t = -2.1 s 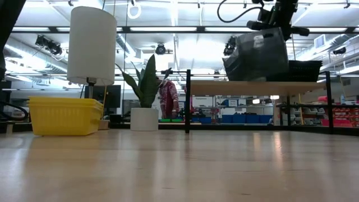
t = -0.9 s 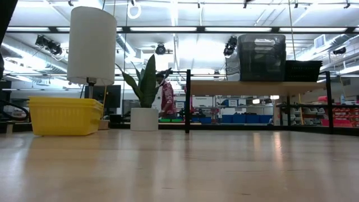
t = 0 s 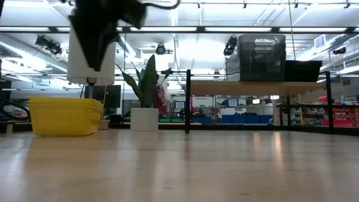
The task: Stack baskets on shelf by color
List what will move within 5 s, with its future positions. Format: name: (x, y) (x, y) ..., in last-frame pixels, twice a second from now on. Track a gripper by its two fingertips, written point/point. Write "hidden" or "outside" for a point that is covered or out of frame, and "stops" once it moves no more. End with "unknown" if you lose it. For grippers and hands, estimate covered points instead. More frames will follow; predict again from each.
yellow plastic basket stack: (66, 116) (66, 116) (66, 116) (66, 116) (72, 113) (112, 70) (153, 39) (167, 35) (175, 22) (195, 28) (204, 48)
robot's left gripper: (96, 70)/(93, 68) (72, 76)/(72, 73) (69, 92)/(67, 88) (64, 117)/(58, 117) (60, 128)/(58, 128) (105, 63)/(105, 63) (156, 35)/(156, 35) (175, 42)/(175, 42) (173, 13)/(173, 12) (207, 20)/(207, 20) (211, 56)/(212, 56)

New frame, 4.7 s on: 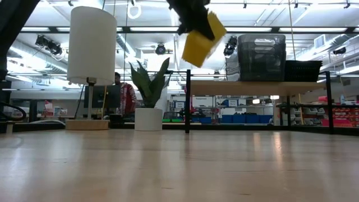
yellow plastic basket stack: (204, 39) (204, 54) (209, 63) (210, 66) (211, 67) stops
robot's left gripper: (213, 38)/(213, 37) (211, 58)/(211, 58) (211, 68)/(212, 68) (207, 60)/(213, 59) (202, 44)/(207, 42) (227, 37)/(229, 36) (227, 68)/(230, 69) (237, 61)/(241, 62) (234, 56)/(238, 57) (225, 20)/(227, 19) (219, 15)/(219, 15)

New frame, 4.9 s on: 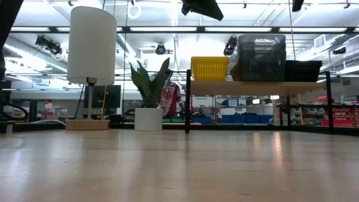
robot's left gripper: (221, 16)/(221, 16) (205, 0)/outside outside outside outside outside outside outside outside (99, 21)/(98, 21) (93, 51)/(93, 50)
robot's right gripper: outside outside (282, 4)/(282, 4) (275, 26)/(274, 29) stops

